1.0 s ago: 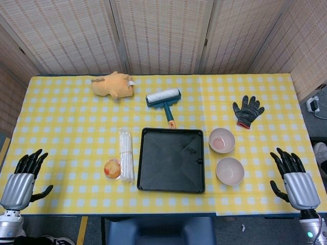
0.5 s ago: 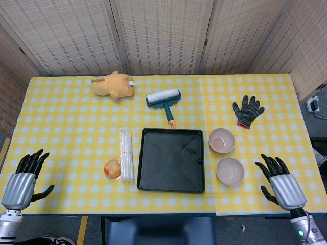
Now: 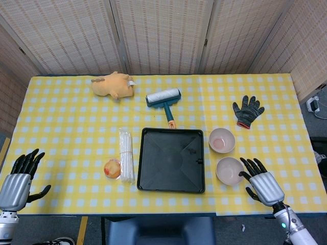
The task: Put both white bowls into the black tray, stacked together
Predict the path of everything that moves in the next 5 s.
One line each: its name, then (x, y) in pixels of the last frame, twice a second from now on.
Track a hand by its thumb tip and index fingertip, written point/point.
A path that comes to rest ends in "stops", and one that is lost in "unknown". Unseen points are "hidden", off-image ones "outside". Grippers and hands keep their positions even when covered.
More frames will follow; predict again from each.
white bowl: (230, 171) (229, 171) (223, 167) (207, 160) (187, 156) (179, 154) stops
white bowl: (222, 140) (222, 140) (222, 140) (222, 140) (222, 140) (222, 140) (222, 140) (222, 140) (222, 140) (214, 140) (193, 141)
left hand: (50, 186)/(44, 153) (50, 186)/(43, 153) (49, 185)/(42, 152) (49, 185)/(42, 152) (46, 185)/(38, 152) (45, 185)/(37, 152) (49, 186)/(43, 154) (52, 186)/(47, 155) stops
right hand: (247, 188)/(240, 175) (239, 186)/(234, 178) (231, 181)/(230, 178) (216, 174)/(214, 170) (196, 166)/(192, 162) (195, 162)/(183, 143) (221, 159)/(212, 138) (231, 158)/(226, 147) (224, 154)/(223, 151) (221, 154)/(220, 151) (201, 155)/(199, 152)

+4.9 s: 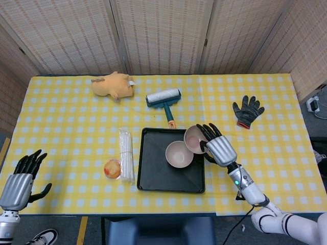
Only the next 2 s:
white bowl: (197, 139) (180, 147) (179, 153) stops
right hand: (205, 154)/(203, 151) (190, 159)/(187, 155) (191, 161)/(183, 154) (227, 165)/(222, 146) (248, 168)/(245, 142)

